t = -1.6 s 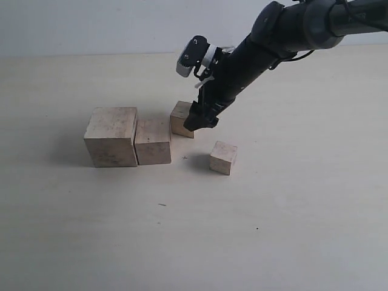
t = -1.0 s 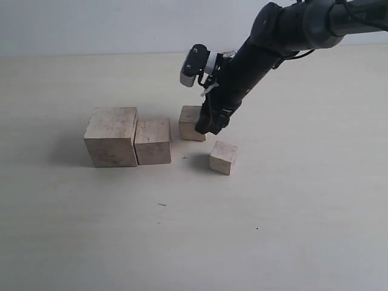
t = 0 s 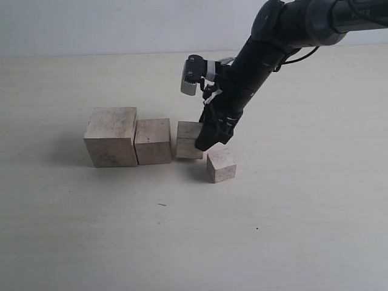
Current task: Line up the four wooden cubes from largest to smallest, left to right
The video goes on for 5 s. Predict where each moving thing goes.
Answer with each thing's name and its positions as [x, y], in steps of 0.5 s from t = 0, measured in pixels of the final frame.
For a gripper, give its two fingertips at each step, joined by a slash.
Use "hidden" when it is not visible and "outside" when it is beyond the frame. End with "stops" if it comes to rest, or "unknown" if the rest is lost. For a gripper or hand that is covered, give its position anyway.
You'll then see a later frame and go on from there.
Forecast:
second-smallest wooden cube: [190, 140] [186, 141] [183, 141] stops
robot's right gripper: [199, 149]/[202, 130] [199, 151]/[199, 129] [192, 151]/[194, 130] [191, 151]/[193, 129] [190, 155]/[193, 127] [194, 141]/[204, 112] [206, 118]/[220, 105] [217, 142]/[217, 142] [207, 147]/[214, 145] [200, 150]/[242, 140] [202, 171]/[243, 163]

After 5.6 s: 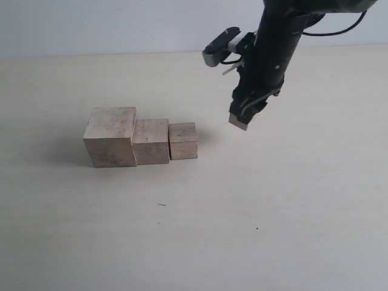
smallest wooden cube: [241, 116] [232, 125] [222, 133] [208, 140] [206, 141] [205, 142] [205, 141] stops
robot's right gripper: [242, 122]/[254, 106] [240, 136]/[242, 118] [229, 142]/[227, 124] [217, 147]/[213, 128] [212, 152]/[209, 133] [210, 151]/[208, 132] [205, 153]/[206, 123] [211, 133]/[218, 103] [217, 120]/[225, 92] [227, 136]/[236, 111] [222, 141]/[233, 118]

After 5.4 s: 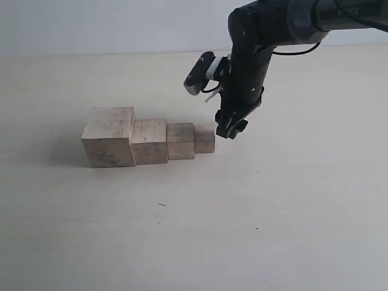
robot's right gripper: [229, 137]/[242, 113] [231, 127]/[231, 127] [227, 134]/[227, 134] [217, 135]/[217, 135] [224, 128]/[224, 128] [217, 71]/[217, 71] [235, 34]/[235, 34] [238, 24]/[238, 24] outside outside outside

